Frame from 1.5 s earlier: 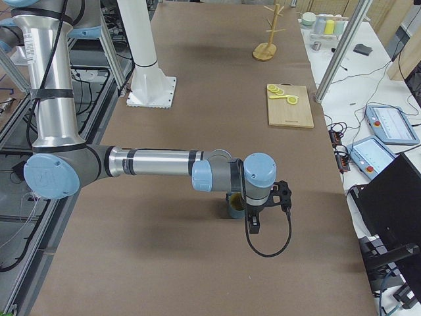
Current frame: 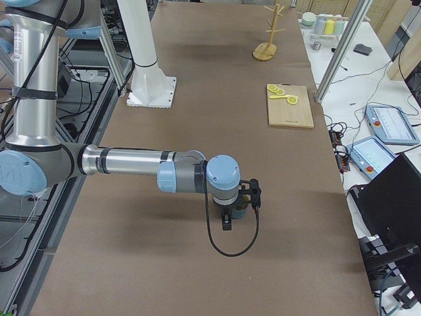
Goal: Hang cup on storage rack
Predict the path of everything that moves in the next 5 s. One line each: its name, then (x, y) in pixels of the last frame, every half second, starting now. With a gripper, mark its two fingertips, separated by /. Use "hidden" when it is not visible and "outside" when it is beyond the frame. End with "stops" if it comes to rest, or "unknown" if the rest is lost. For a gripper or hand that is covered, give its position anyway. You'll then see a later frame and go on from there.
dark blue cup with yellow inside: (236, 206) hidden hidden hidden (236, 206) (236, 206) (237, 190) (238, 157) (239, 124) (233, 98) (221, 86)
robot's left gripper: outside outside outside outside outside outside outside outside outside outside/(234, 1) (239, 13)/(236, 14)
robot's right gripper: (226, 199)/(227, 224) (219, 204)/(221, 229) (230, 207)/(233, 231) (251, 201)/(252, 224) (245, 200)/(247, 221) (241, 205)/(243, 221) (242, 207)/(243, 209) (249, 173)/(250, 174) (250, 130)/(250, 131) (236, 97)/(237, 97) (223, 88)/(223, 89)

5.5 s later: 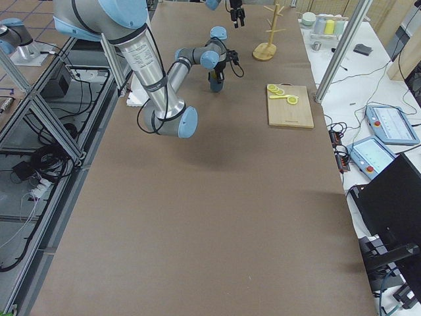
robot's left gripper: (239, 26)/(234, 28) (231, 39)/(225, 42) (220, 55)/(213, 58) (208, 65)/(201, 69) (205, 68)/(198, 72) (205, 71)/(198, 76) (206, 72)/(200, 77) (206, 74)/(200, 80) (207, 77)/(202, 81) stops
robot's right gripper: (219, 84)/(219, 84) (218, 79)/(220, 85) (232, 80)/(234, 90) (246, 109)/(250, 122) (249, 121)/(254, 134) (253, 127)/(259, 143) (251, 143)/(259, 161) stops

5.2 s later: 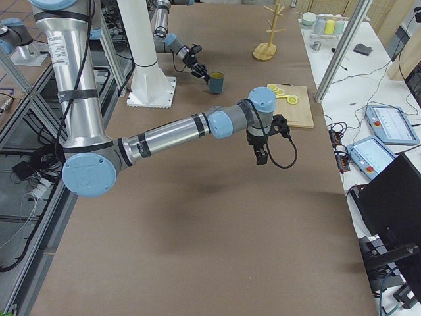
dark blue cup with yellow inside: (216, 83) (217, 80) (233, 65) (251, 49) (266, 35) (275, 26) (278, 23) (281, 20) (282, 19) (279, 20) (279, 20)
robot's left gripper: (207, 79)/(205, 80) (207, 76)/(206, 77) (217, 64)/(216, 64) (239, 50)/(239, 48) (255, 33)/(256, 31) (265, 23)/(267, 20) (269, 18)/(271, 15) (272, 17)/(274, 13) (272, 16)/(274, 13) (269, 17)/(271, 14) (267, 17)/(269, 14)

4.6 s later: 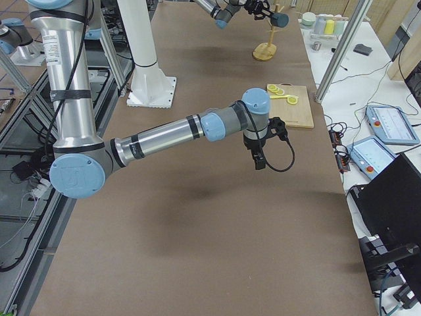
robot's left gripper: (269, 17)/(270, 14) (267, 17)/(269, 14) (265, 19)/(269, 12) (256, 21)/(264, 8) (246, 21)/(252, 9) (242, 18)/(244, 11) (245, 8)/(245, 10) outside/(244, 8) outside/(243, 0) outside outside/(241, 1)
robot's right gripper: (250, 150)/(258, 168) (250, 149)/(258, 168) (251, 149)/(259, 167) (251, 149)/(259, 167) (251, 149)/(259, 167) (253, 152)/(261, 170) (255, 157)/(264, 174) (256, 164)/(264, 182) (251, 177)/(257, 196) (245, 190)/(250, 210) (242, 188)/(248, 209)

